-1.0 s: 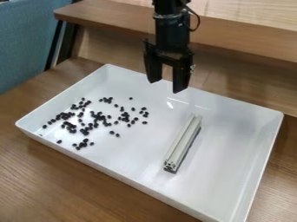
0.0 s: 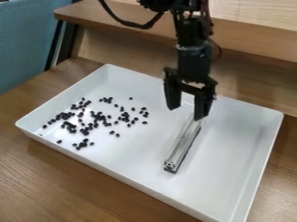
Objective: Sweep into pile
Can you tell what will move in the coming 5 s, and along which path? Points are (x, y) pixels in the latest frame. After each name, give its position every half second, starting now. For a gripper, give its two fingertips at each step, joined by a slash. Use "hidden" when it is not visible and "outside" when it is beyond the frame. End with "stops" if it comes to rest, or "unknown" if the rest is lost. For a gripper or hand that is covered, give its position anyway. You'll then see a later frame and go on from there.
silver aluminum extrusion bar: (183, 143) (183, 143) (183, 143) (176, 139) (170, 134) (158, 132) (143, 130) (127, 128) (108, 124) (99, 116) (101, 112)
small black beans: (94, 120) (94, 120) (94, 120) (94, 120) (94, 120) (94, 120) (93, 120) (92, 119) (87, 119) (84, 117) (84, 116)
black robot gripper: (174, 109)/(199, 120) (170, 126)/(201, 138) (170, 140)/(202, 152) (164, 140)/(189, 150) (159, 140)/(176, 149) (147, 138)/(161, 147) (131, 135)/(145, 144) (115, 132)/(128, 141) (96, 127)/(109, 137) (90, 119)/(99, 129) (93, 114)/(100, 124)

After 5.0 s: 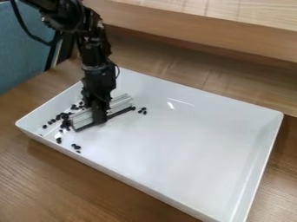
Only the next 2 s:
black robot gripper: (93, 114)/(100, 124) (92, 114)/(99, 123) (89, 109)/(102, 120) (88, 99)/(106, 109) (94, 87)/(112, 96)

